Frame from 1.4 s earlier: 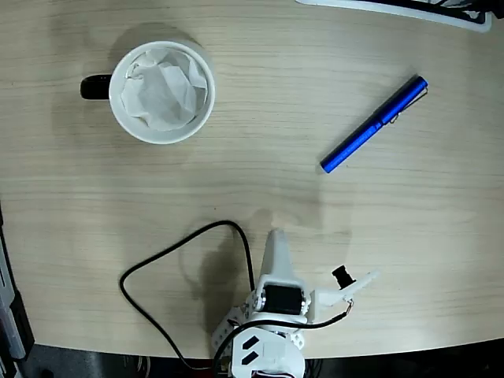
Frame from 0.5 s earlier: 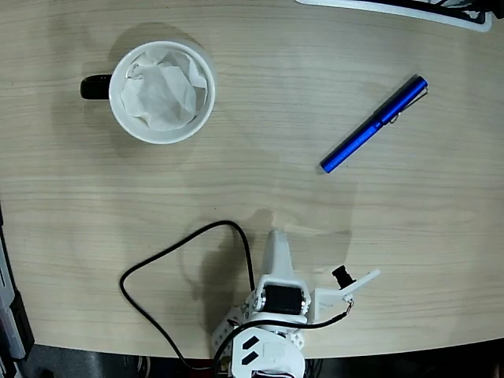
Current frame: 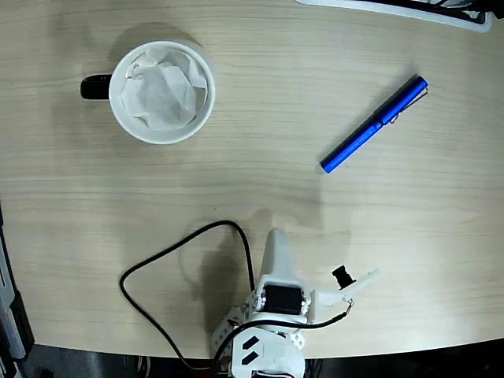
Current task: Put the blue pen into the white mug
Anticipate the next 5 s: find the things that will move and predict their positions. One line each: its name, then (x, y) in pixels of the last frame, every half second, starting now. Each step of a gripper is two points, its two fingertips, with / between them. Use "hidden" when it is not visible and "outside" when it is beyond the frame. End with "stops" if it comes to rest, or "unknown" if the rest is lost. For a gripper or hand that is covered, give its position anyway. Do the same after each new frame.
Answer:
gripper: (274, 233)/(274, 233) (274, 233)/(274, 233) (272, 232)/(272, 232) (273, 235)/(273, 235) (284, 239)/(284, 239) (326, 211)/(326, 211) (377, 179)/(377, 179) (405, 151)/(401, 144) (411, 140)/(403, 132) (415, 123)/(399, 106) (417, 116)/(396, 95)

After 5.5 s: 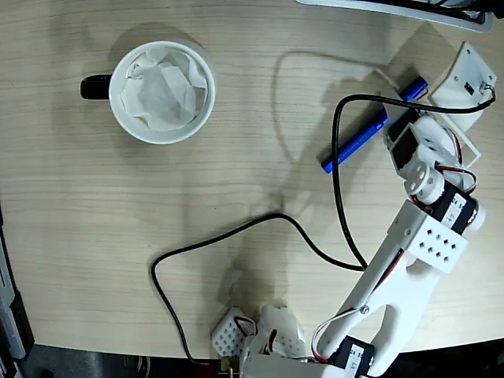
blue pen: (375, 124) (376, 125) (380, 132) (384, 134) (398, 129) (382, 118) (357, 106) (264, 124) (161, 123) (120, 112) (128, 104)
gripper: (415, 112)/(394, 92) (412, 112)/(399, 99) (412, 112)/(407, 106) (413, 112)/(407, 106) (431, 106)/(424, 100) (443, 84)/(434, 78) (396, 94)/(382, 90) (277, 127)/(259, 127) (152, 123)/(137, 127) (110, 105)/(98, 109) (127, 103)/(117, 108)

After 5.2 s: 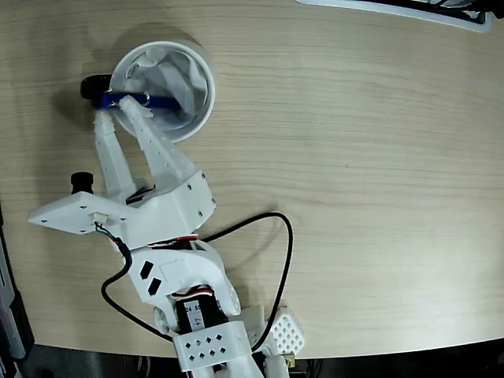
blue pen: (135, 102) (159, 64) stops
gripper: (127, 103)/(113, 109) (136, 102)/(101, 116) (255, 148)/(255, 148) (310, 183)/(310, 183) (302, 210)/(302, 210) (297, 217)/(297, 217) stops

